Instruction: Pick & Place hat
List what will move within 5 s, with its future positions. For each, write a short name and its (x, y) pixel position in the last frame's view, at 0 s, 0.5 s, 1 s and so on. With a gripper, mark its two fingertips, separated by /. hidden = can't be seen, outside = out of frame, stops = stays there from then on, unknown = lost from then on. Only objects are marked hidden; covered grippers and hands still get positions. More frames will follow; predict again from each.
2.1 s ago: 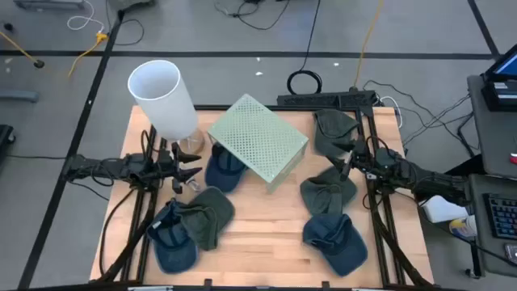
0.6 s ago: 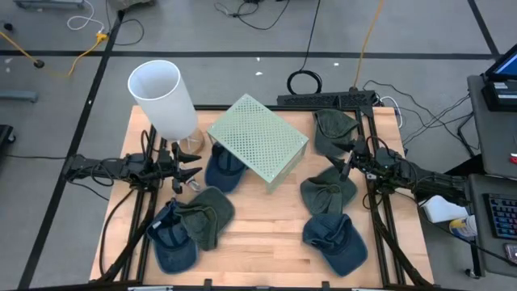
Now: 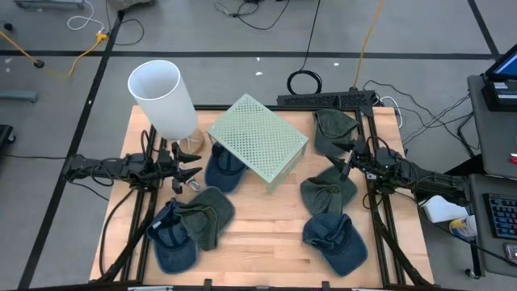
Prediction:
dark green baseball cap: (334, 133) (334, 133) (334, 133) (334, 133) (334, 133) (334, 133) (334, 133) (333, 129) (327, 113) (321, 96) (315, 82)
robot's right gripper: (326, 154)/(332, 143) (327, 151)/(333, 140) (327, 131)/(337, 124) (320, 116)/(334, 115) (319, 112)/(334, 113) (315, 114)/(330, 116) (311, 126)/(325, 129) (313, 133)/(325, 135) (324, 137)/(325, 137) (327, 119)/(327, 119) (322, 96)/(322, 96)

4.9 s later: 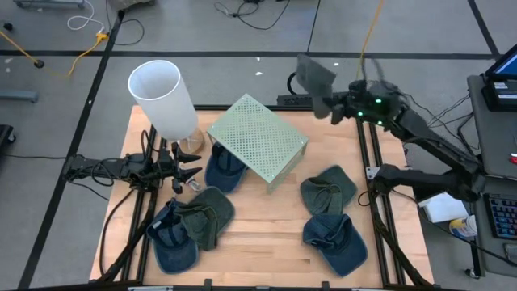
dark green baseball cap: (316, 83) (311, 78) (298, 89) (305, 83) (328, 94) (338, 113) (333, 125) (314, 129) (312, 120) (284, 121) (253, 125)
robot's left gripper: (201, 159)/(202, 169) (201, 159)/(202, 169) (201, 158)/(201, 168) (193, 156)/(190, 167) (213, 151)/(209, 165) (254, 143)/(252, 159) (284, 146)/(284, 161) (285, 150)/(282, 164) (282, 157)/(282, 158) (257, 152)/(257, 153) (222, 150)/(222, 150)
robot's right gripper: (322, 98)/(323, 98) (321, 98)/(321, 98) (310, 107)/(310, 107) (315, 107)/(314, 107) (333, 123)/(333, 123) (338, 147)/(338, 146) (334, 155)/(334, 154) (317, 152)/(317, 152) (313, 148)/(312, 146) (333, 167)/(325, 157) (327, 141)/(321, 133)

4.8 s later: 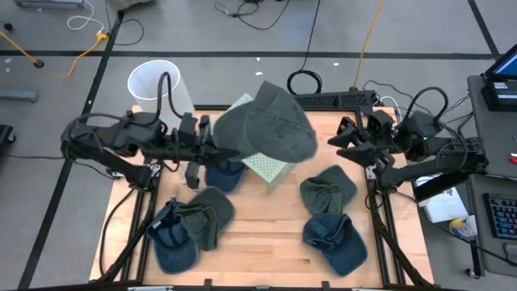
dark green baseball cap: (266, 125) (233, 124) (229, 125) (230, 126) (285, 139) (282, 128) (261, 111) (244, 102) (240, 107) (240, 114) (240, 118)
robot's left gripper: (236, 151)/(236, 151) (206, 145)/(206, 145) (203, 146)/(202, 146) (204, 146)/(204, 147) (200, 128)/(202, 140) (199, 125)/(202, 141) (192, 122)/(193, 136) (186, 119)/(187, 134) (187, 121)/(188, 136) (187, 124)/(187, 138) (188, 129)/(187, 143)
robot's right gripper: (336, 150)/(327, 141) (300, 140)/(298, 131) (267, 145)/(265, 135) (268, 146)/(267, 145) (283, 127)/(283, 126) (275, 107)/(276, 107) (250, 90)/(251, 90) (232, 80)/(232, 81) (230, 95)/(231, 95) (236, 108)/(237, 109) (240, 116)/(241, 116)

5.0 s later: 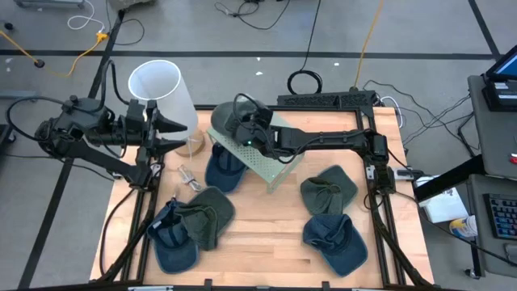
dark green baseball cap: (240, 118) (231, 122) (219, 129) (213, 133) stops
robot's left gripper: (188, 129)/(187, 143) (188, 128)/(187, 144) (191, 132)/(189, 146) (193, 134)/(191, 149) (192, 139)/(189, 154) (192, 138)/(188, 153) (204, 134)/(205, 148) (216, 133)/(226, 142) (226, 132)/(239, 135) (220, 121)/(232, 122) (216, 123)/(228, 123)
robot's right gripper: (240, 116)/(241, 116) (240, 117)/(248, 118) (244, 121)/(245, 121) (234, 125)/(237, 125) (230, 117)/(237, 119) (232, 121)/(236, 122) (236, 125)/(240, 123) (254, 107)/(259, 105) (276, 87)/(278, 85) (275, 99)/(276, 96) (274, 101)/(275, 98)

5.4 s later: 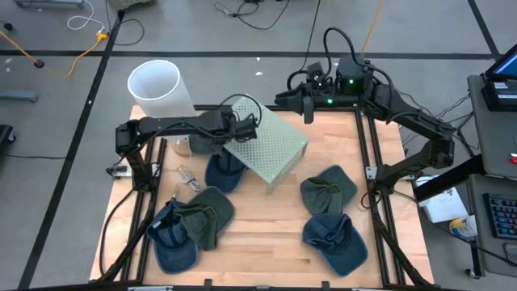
dark green baseball cap: (210, 133) (211, 134) (211, 135) (211, 135) (213, 133) (227, 122) (241, 110) (247, 110) (246, 117) (246, 120) (246, 123)
robot's left gripper: (220, 129)/(232, 129) (225, 129)/(227, 129) (214, 123)/(214, 123) (200, 119)/(200, 119) (198, 118)/(198, 118) (212, 96)/(212, 96) (233, 95)/(233, 95) (245, 107)/(246, 108) (248, 114)/(248, 114) (251, 120)/(253, 122) (253, 124)/(258, 133)
robot's right gripper: (275, 101)/(276, 97) (279, 95)/(279, 92) (279, 95)/(279, 95) (279, 98)/(279, 98) (279, 98)/(279, 98) (279, 103)/(279, 103) (308, 88)/(308, 88) (331, 84)/(331, 83) stops

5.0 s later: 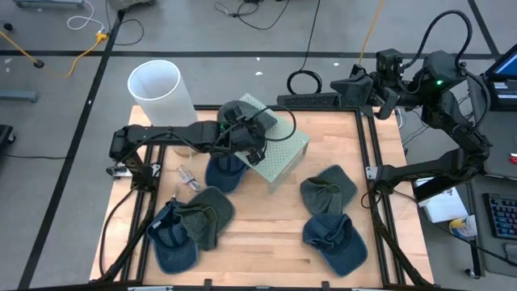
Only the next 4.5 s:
dark green baseball cap: (328, 192) (328, 192) (328, 192) (328, 192) (328, 192) (329, 192) (335, 189) (333, 166) (315, 123) (304, 98)
robot's left gripper: (253, 124)/(258, 133) (255, 123)/(262, 136) (247, 135)/(253, 149) (237, 150)/(239, 164) (234, 157)/(234, 172) (234, 158)/(234, 172) (234, 158)/(235, 169) (237, 150)/(238, 160) (243, 143)/(243, 153) (241, 113)/(245, 130)
robot's right gripper: (331, 84)/(330, 84) (328, 116)/(325, 106) (332, 149)/(331, 134) (334, 167)/(333, 153) (329, 175)/(327, 162) (328, 186)/(324, 175) (338, 177)/(338, 176) (351, 163)/(351, 163) (329, 134)/(329, 133) (316, 81)/(316, 81)

